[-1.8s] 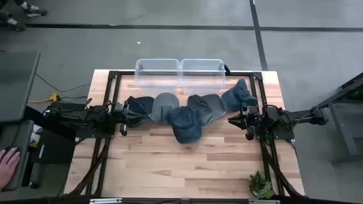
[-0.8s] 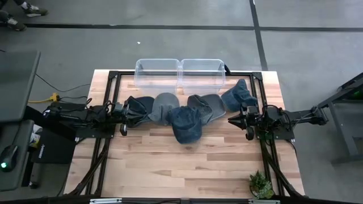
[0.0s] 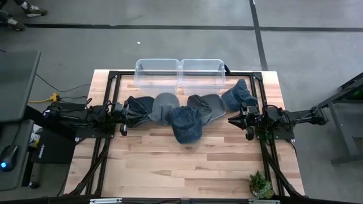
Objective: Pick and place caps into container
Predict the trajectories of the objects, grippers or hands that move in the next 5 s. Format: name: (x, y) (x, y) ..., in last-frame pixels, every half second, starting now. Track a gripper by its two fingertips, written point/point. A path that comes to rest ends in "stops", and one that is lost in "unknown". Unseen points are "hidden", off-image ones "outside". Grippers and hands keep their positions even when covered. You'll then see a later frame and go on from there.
robot's right gripper: (229, 121)/(228, 120) (229, 121)/(228, 120) (229, 121)/(228, 120) (229, 121)/(228, 120) (229, 121)/(228, 120) (229, 121)/(228, 120) (229, 121)/(228, 120) (229, 120)/(228, 118) (231, 116)/(231, 114) (228, 118)/(228, 113) (213, 119)/(216, 108)

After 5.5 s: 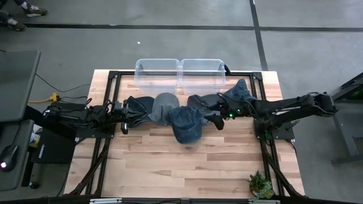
blue denim cap: (185, 124) (185, 124) (185, 124) (185, 124) (185, 124) (185, 124) (185, 124) (185, 124) (184, 125) (181, 129) (180, 131)
robot's right gripper: (203, 117)/(206, 109) (199, 109)/(203, 104) (195, 109)/(198, 104) (188, 113)/(191, 107) (190, 110)/(194, 104) (193, 109)/(198, 104) (192, 111)/(198, 105) (192, 111)/(198, 106) (188, 115)/(193, 111) (188, 119)/(192, 115) (190, 119)/(190, 119)

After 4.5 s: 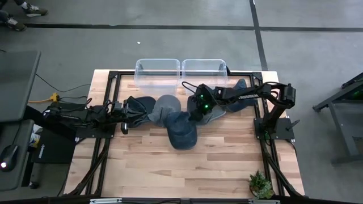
blue denim cap: (181, 130) (180, 131) (180, 133) (187, 124) (185, 118) (183, 113) (181, 110) (180, 104) (178, 96) (180, 91) (179, 92)
robot's left gripper: (143, 115)/(143, 115) (143, 115)/(143, 115) (143, 115)/(143, 115) (143, 115)/(143, 115) (143, 115)/(143, 115) (143, 115)/(143, 115) (143, 113)/(143, 113) (140, 103)/(140, 109) (143, 101)/(142, 107) (150, 101)/(150, 106) (165, 106)/(166, 114)
robot's right gripper: (188, 119)/(192, 116) (190, 119)/(190, 119) (190, 121)/(190, 121) (192, 114)/(192, 114) (192, 110)/(192, 110) (189, 106)/(189, 106) (188, 103)/(188, 103) (187, 98)/(187, 98) (188, 89)/(188, 89) (190, 83)/(190, 83) (190, 84)/(190, 84)

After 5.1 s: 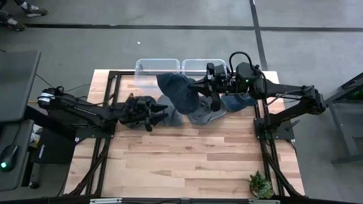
blue denim cap: (179, 92) (180, 101) (179, 106) (177, 107) (175, 106) (174, 103) (171, 95) (161, 74) (158, 60) (167, 61) (172, 65)
robot's left gripper: (169, 108)/(169, 115) (174, 107)/(176, 115) (175, 110)/(174, 118) (177, 109)/(176, 117) (177, 113)/(177, 113) (176, 107)/(176, 107) (174, 101)/(174, 101) (163, 82)/(163, 82) (161, 67)/(161, 67) (170, 69)/(170, 69) (174, 72)/(174, 72)
robot's right gripper: (190, 85)/(190, 85) (192, 96)/(192, 96) (194, 97)/(194, 97) (189, 96)/(189, 96) (187, 95)/(187, 95) (187, 91)/(187, 88) (195, 73)/(197, 64) (224, 67)/(229, 57) (227, 85)/(231, 76) stops

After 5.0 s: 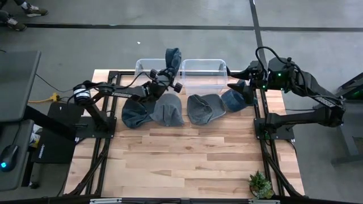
blue denim cap: (172, 65) (173, 66) (174, 67) (172, 68) (170, 68) (168, 69) (166, 70) (166, 71) (166, 72) (163, 75) (162, 76)
robot's left gripper: (174, 72)/(174, 72) (175, 73)/(175, 73) (171, 70)/(175, 73) (170, 69)/(178, 74) (167, 68)/(176, 74) (155, 63)/(165, 68) (156, 66)/(166, 71) (152, 72)/(162, 73) (154, 75)/(163, 76) (150, 70)/(159, 73) (151, 72)/(159, 76)

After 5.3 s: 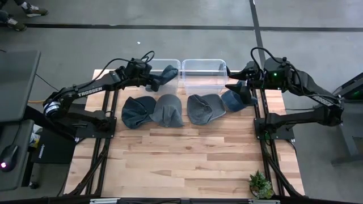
robot's left gripper: (155, 76)/(162, 80) (154, 74)/(161, 78) (151, 73)/(156, 78) (139, 94)/(145, 100) (133, 110)/(140, 116) (131, 117)/(139, 125) (132, 119)/(138, 127) (132, 118)/(138, 127) (132, 118)/(139, 126) (133, 121)/(140, 128) (136, 127)/(136, 128)
robot's right gripper: (225, 86)/(228, 77) (225, 86)/(228, 77) (225, 87)/(228, 78) (225, 88)/(228, 78) (225, 90)/(227, 80) (226, 91)/(227, 81) stops

